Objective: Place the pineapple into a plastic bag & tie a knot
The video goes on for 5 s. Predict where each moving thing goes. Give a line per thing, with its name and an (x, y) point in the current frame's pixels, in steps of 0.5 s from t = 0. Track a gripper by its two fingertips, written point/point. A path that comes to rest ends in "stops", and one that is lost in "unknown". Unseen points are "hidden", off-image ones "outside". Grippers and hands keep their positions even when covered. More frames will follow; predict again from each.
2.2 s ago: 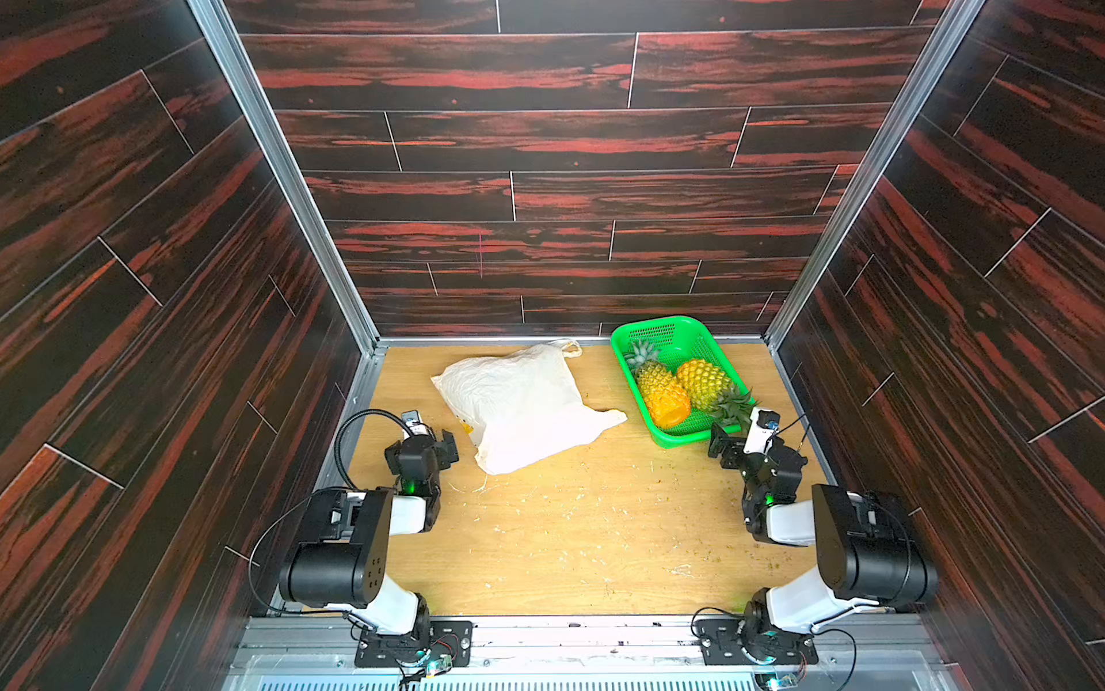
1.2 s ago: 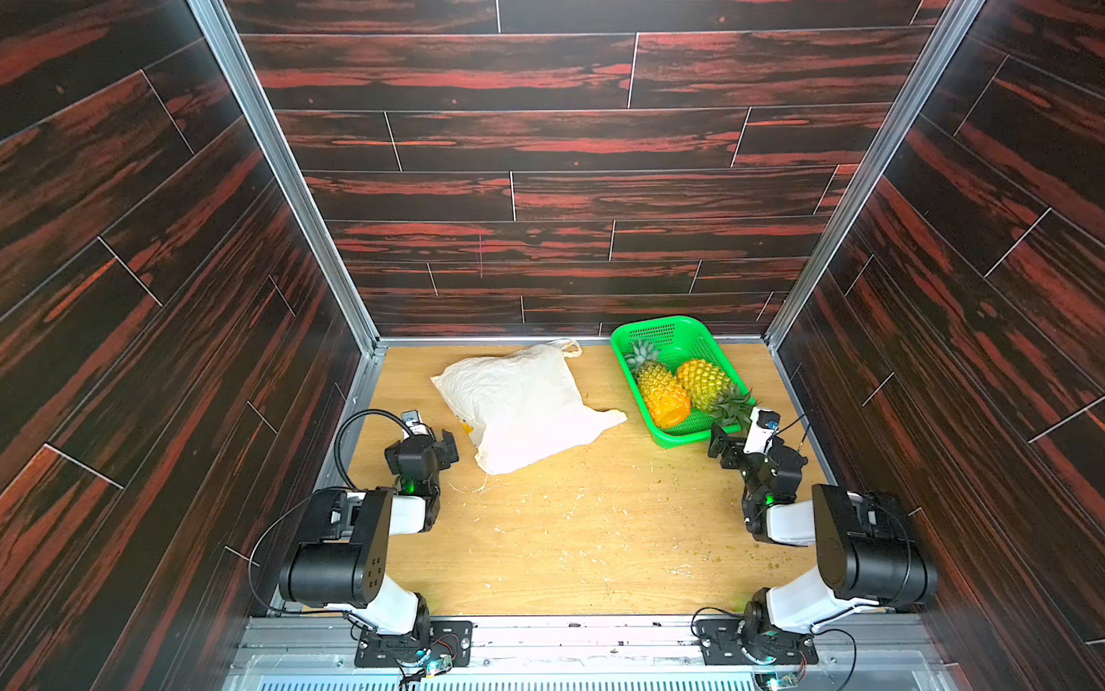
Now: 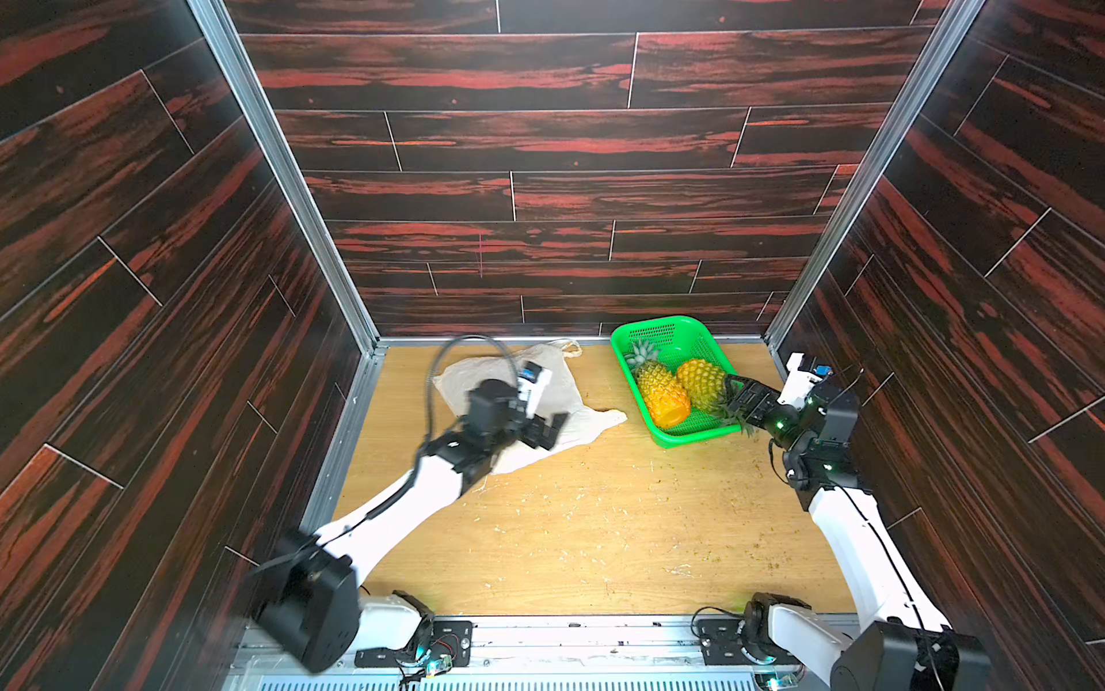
white plastic bag: (523, 404) (523, 404) (520, 403) (519, 405) (525, 410) (540, 416) (554, 422) (569, 388) (574, 370) (565, 394) (555, 402)
robot's left gripper: (532, 396)/(568, 416) (581, 417)/(610, 446) (582, 433)/(583, 434) (557, 415)/(558, 415) (578, 441)/(578, 441) (577, 444)/(577, 445) (578, 441)/(579, 442) (477, 386)/(528, 398) (515, 404)/(555, 386) (506, 424)/(534, 395) (515, 414)/(515, 413)
robot's right gripper: (727, 377)/(760, 392) (723, 393)/(756, 409) (726, 391)/(761, 408) (721, 370)/(749, 388) (629, 380)/(650, 401) (601, 392)/(619, 414) (586, 398)/(594, 407) (602, 360)/(602, 360) (586, 367)/(586, 367) (576, 366)/(576, 366) (571, 365)/(571, 365)

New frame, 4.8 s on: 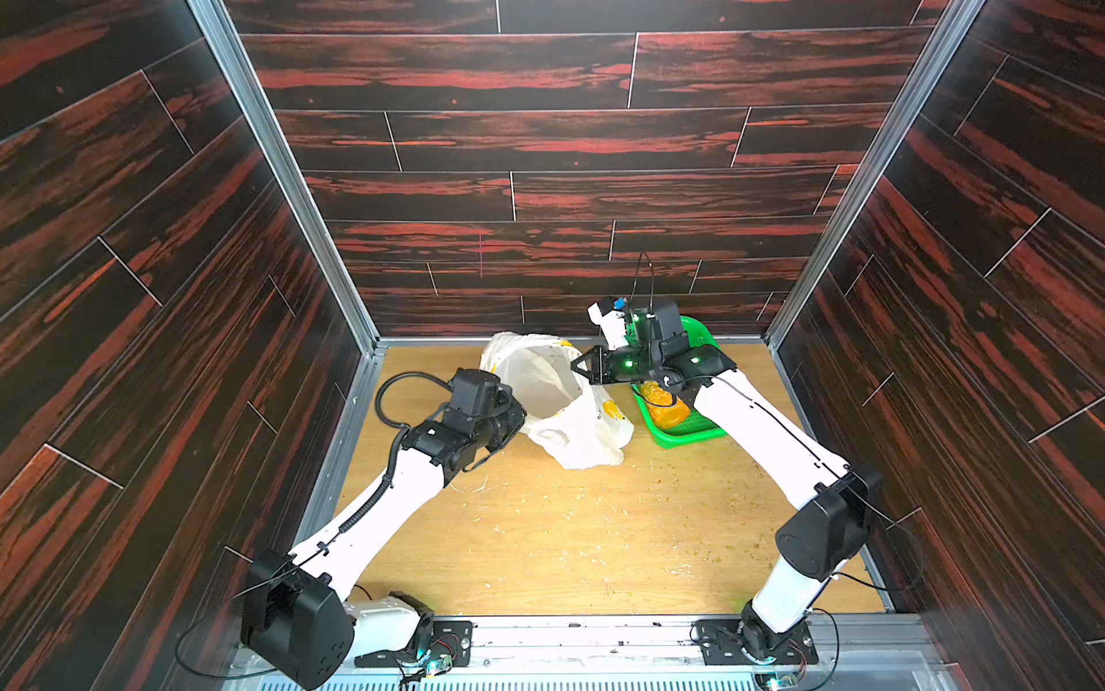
white plastic bag: (558, 399) (547, 410) (535, 423) (525, 434) (561, 412) (559, 441) (553, 438) (566, 439) (571, 438) stops
robot's left gripper: (522, 413)/(524, 412) (496, 378)/(496, 378) (520, 398)/(520, 398) (531, 409)/(531, 409) (529, 384)/(530, 385) (536, 410)/(537, 410) (539, 389)/(539, 389) (556, 385)/(557, 385) stops
robot's right gripper: (571, 365)/(572, 365) (574, 364)/(574, 364) (589, 372)/(595, 374) (619, 375)/(632, 373) (646, 379)/(673, 363) (636, 426)/(660, 412) (677, 369)/(705, 373) (654, 353)/(684, 354) (651, 378)/(683, 376) (646, 392)/(681, 387) (647, 390)/(676, 386)

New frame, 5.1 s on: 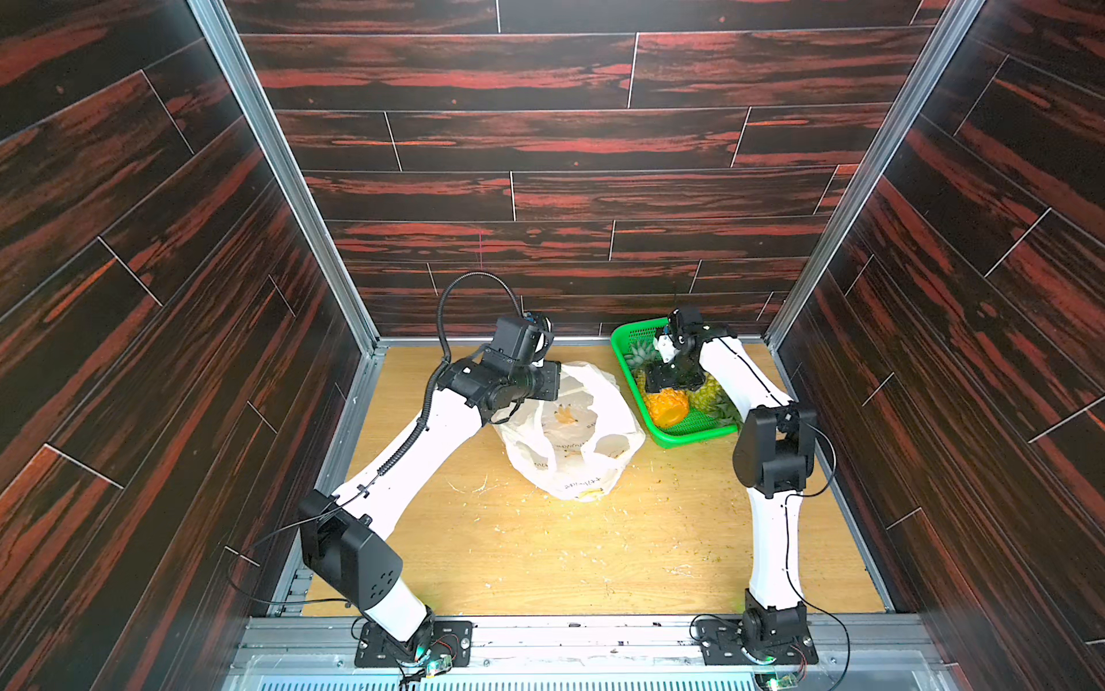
white plastic bag: (570, 430) (565, 434) (565, 432) (567, 425) (566, 423) (539, 420) (513, 415) (511, 413) (538, 406) (581, 390) (592, 385)
robot's left gripper: (552, 377)/(552, 377) (551, 409)/(552, 409) (559, 395)/(560, 395) (562, 386)/(563, 385) (562, 386)/(562, 386) (458, 388)/(509, 372) (465, 450)/(519, 440) (440, 464)/(480, 465) (499, 427)/(500, 427) (544, 411)/(545, 411) (552, 405)/(553, 405)
robot's right gripper: (648, 389)/(676, 386) (645, 384)/(681, 382) (644, 395)/(679, 373) (615, 477)/(632, 429) (617, 441)/(621, 431) (588, 398)/(588, 397) (561, 393)/(561, 393) (564, 394)/(565, 394) (595, 391)/(595, 391) (605, 381)/(633, 367) (693, 382)/(738, 387)

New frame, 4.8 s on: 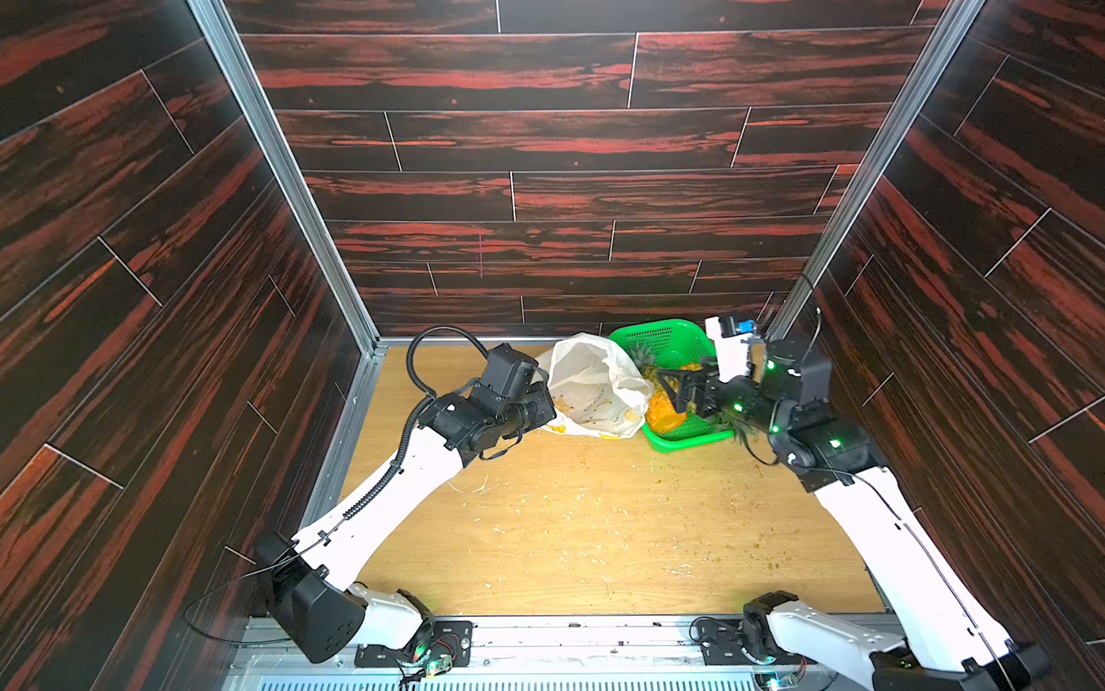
yellow pineapple: (710, 394) (710, 394) (710, 394) (710, 394) (710, 394) (717, 367) (713, 347) (662, 380) (622, 406) (612, 410) (606, 408)
robot's left gripper: (548, 406)/(549, 406) (556, 399)/(557, 399) (559, 397)/(559, 397) (558, 397)/(559, 397) (556, 396)/(557, 396) (556, 396)/(557, 396) (558, 397)/(559, 397) (558, 397)/(559, 397) (559, 398)/(559, 397) (565, 405)/(565, 405) (583, 403)/(583, 402)
robot's right gripper: (659, 373)/(699, 362) (733, 417)/(773, 441) (717, 414)/(758, 425) (717, 417)/(742, 422) (724, 418)/(727, 418) (741, 393)/(746, 394) (744, 365)/(749, 366) (672, 381)/(676, 379) (660, 408)/(665, 405) (650, 385)/(654, 382) (615, 374)/(619, 373)

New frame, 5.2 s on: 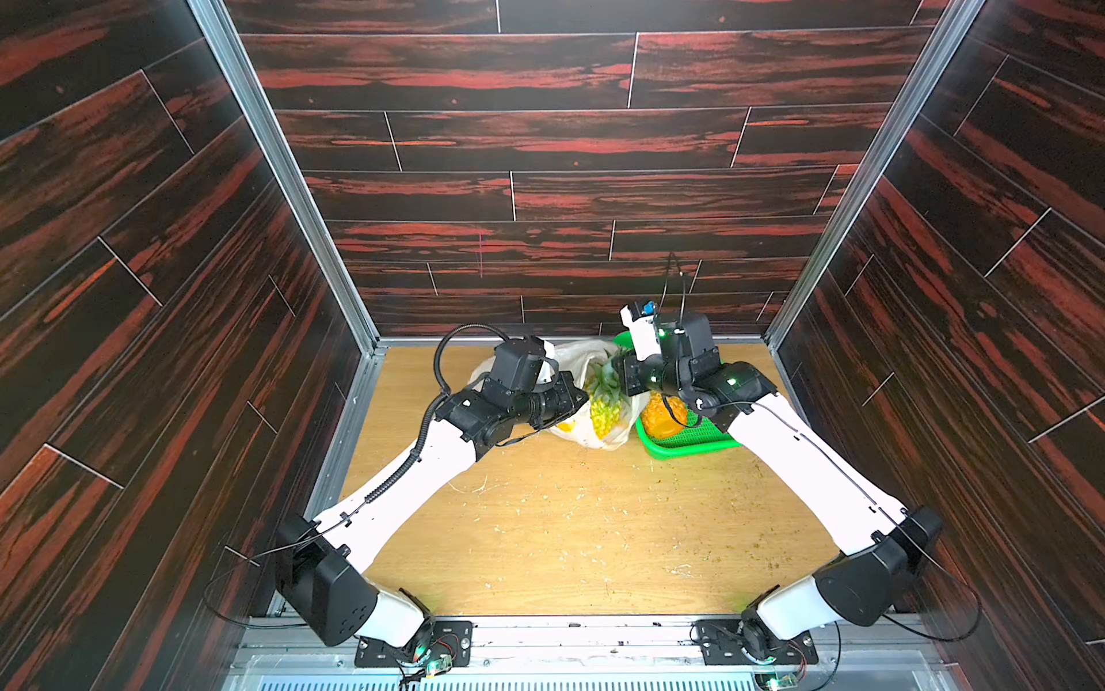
white plastic bag: (573, 394) (572, 399) (560, 416) (552, 429) (551, 431) (556, 427) (568, 428) (573, 435) (571, 435) (573, 433) (567, 420)
yellow pineapple: (606, 404) (590, 408) hidden hidden (554, 445) (551, 442) (553, 440) (559, 442) (559, 442) (559, 442) hidden
robot's left gripper: (587, 397)/(588, 397) (593, 360)/(594, 359) (590, 373)/(590, 373) (576, 401)/(576, 400) (572, 418)/(572, 418) (523, 410)/(524, 410) (544, 414)/(545, 414) (557, 419)/(558, 419) (548, 419)/(549, 419) (551, 404)/(551, 404) (541, 388)/(541, 388)
robot's right gripper: (613, 362)/(617, 361) (613, 343)/(616, 342) (582, 377)/(601, 372) (613, 369)/(642, 355) (593, 406)/(612, 394) (614, 390)/(615, 390) (627, 398)/(649, 385) (605, 444)/(615, 416) (596, 423)/(596, 423) (637, 389)/(637, 389) (628, 368)/(628, 368)

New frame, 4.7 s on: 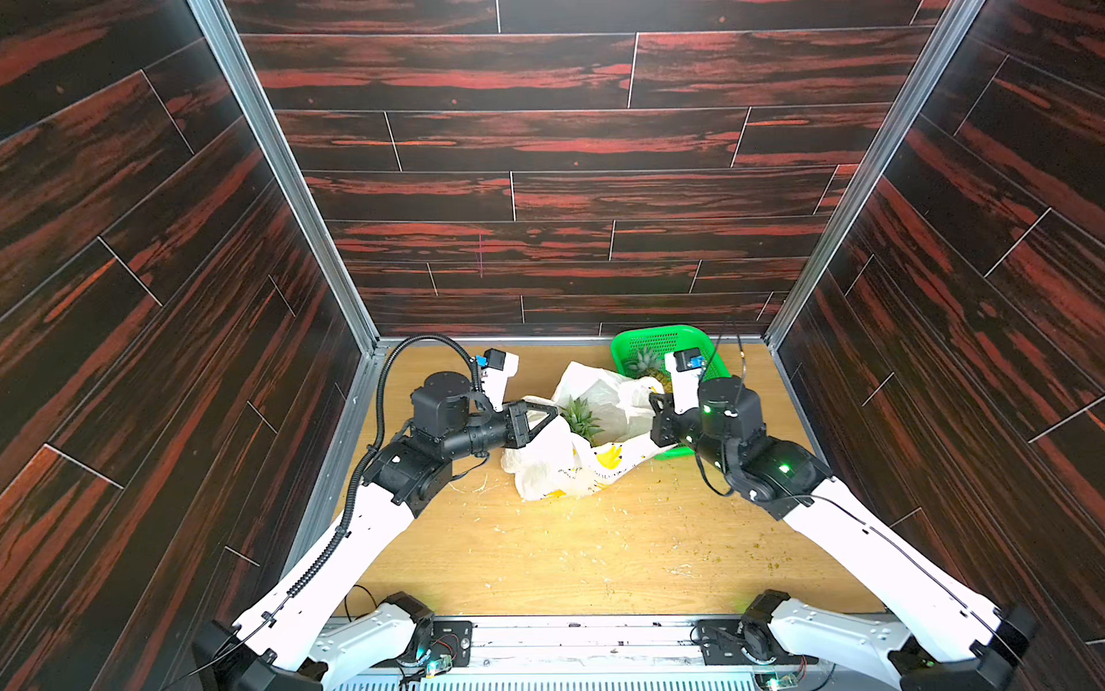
white plastic bag: (578, 432) (559, 413) (557, 407) (554, 405) (550, 414) (534, 413) (529, 426) stops
robot's left gripper: (556, 412)/(556, 412) (533, 362)/(533, 362) (507, 295)/(507, 295) (534, 388)/(534, 388) (555, 411)/(555, 411) (526, 372)/(526, 372) (526, 371)/(526, 371) (532, 384)/(532, 384) stops
robot's right gripper: (650, 397)/(650, 397) (603, 326)/(604, 326) (603, 248)/(603, 248) (615, 362)/(616, 362) (636, 356)/(657, 353) (643, 355)/(674, 348) (673, 379)/(704, 386) (657, 364)/(687, 368) (640, 344)/(666, 350) (634, 357)/(658, 368) (645, 361)/(647, 362)

